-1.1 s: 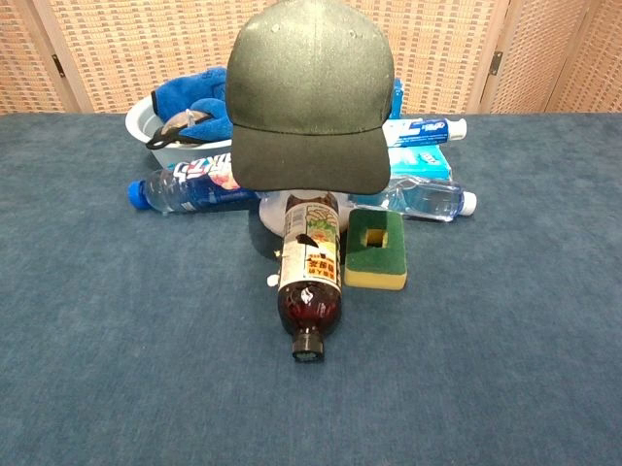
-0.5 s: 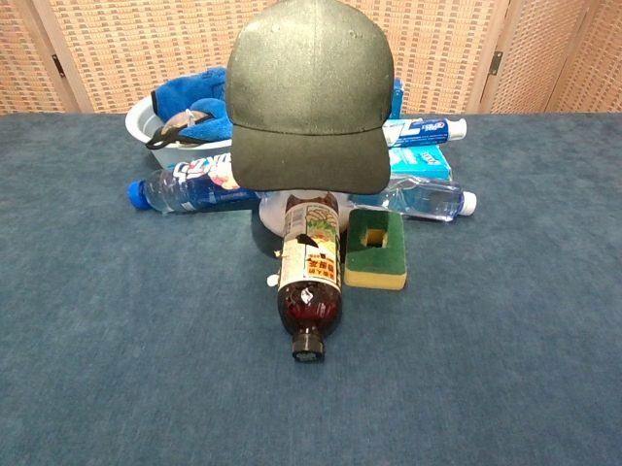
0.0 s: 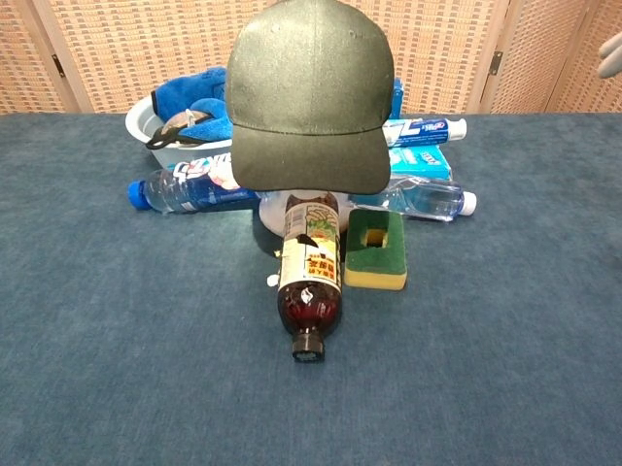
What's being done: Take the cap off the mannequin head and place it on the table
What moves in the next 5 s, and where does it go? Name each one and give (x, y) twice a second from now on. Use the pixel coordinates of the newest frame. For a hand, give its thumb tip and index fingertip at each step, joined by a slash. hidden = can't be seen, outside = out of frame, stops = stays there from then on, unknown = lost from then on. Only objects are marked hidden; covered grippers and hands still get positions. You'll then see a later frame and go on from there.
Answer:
black baseball cap: (310, 96) (310, 96) (310, 96) (310, 96) (310, 96) (307, 83) (306, 63) (312, 53) (308, 33) (306, 10) (320, 2)
five-fingered robot hand: (620, 167)/(599, 74) (526, 180)/(464, 56) (462, 194)/(387, 52) (424, 202)/(341, 65) (383, 207)/(296, 78) (353, 185)/(270, 46) (342, 147)/(283, 32) (348, 123)/(322, 82) (345, 86)/(334, 56) (328, 7)/(319, 0) outside

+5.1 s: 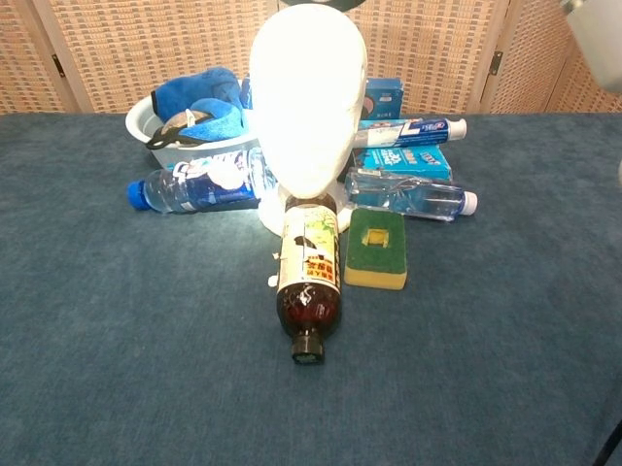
black baseball cap: (323, 1) (501, 10) (507, 59) (512, 102) (519, 123) (527, 141) (520, 149) (507, 153) stops
five-fingered robot hand: outside outside outside (543, 96)/(555, 78) (556, 154)/(565, 138) (568, 199)/(574, 180) (557, 206)/(562, 190) (541, 208)/(537, 162) (582, 200)/(561, 78) outside outside

